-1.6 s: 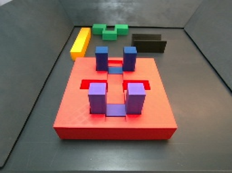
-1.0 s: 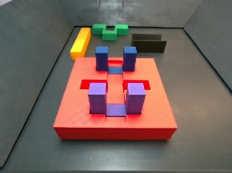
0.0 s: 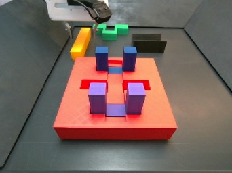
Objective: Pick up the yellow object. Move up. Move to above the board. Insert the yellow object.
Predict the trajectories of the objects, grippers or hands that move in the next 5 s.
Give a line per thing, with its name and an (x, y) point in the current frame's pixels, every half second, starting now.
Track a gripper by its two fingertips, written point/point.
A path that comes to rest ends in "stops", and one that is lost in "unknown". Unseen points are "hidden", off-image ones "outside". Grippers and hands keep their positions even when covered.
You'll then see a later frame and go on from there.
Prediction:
yellow bar: (81, 43) (81, 43) (81, 43) (81, 43) (81, 43) (81, 43) (80, 43) (79, 43) (78, 41) (75, 35) (69, 8)
gripper: (93, 37)/(72, 37) (93, 41)/(72, 41) (92, 46)/(72, 46) (92, 46)/(72, 46) (92, 46)/(72, 46) (92, 45)/(72, 45) (85, 46)/(76, 46) (85, 46)/(75, 46) (83, 46)/(74, 46) (82, 41)/(73, 41) (77, 13)/(67, 13)

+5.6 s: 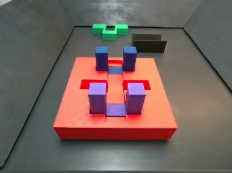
yellow bar: hidden hidden hidden hidden (119, 3) (120, 20) (121, 37) (119, 45) (118, 52) (118, 64) (118, 69)
gripper: outside outside outside outside outside (128, 27)/(107, 27) (126, 42)/(106, 42) (124, 47)/(106, 46) (122, 53)/(104, 52) (126, 65)/(109, 64) (123, 71)/(106, 70)

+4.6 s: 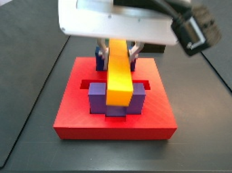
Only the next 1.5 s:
yellow bar: (119, 67) (117, 70) (118, 78) (119, 86)
gripper: (125, 67)/(108, 66) (123, 71)/(107, 70) (124, 82)/(109, 81) (123, 85)/(108, 84)

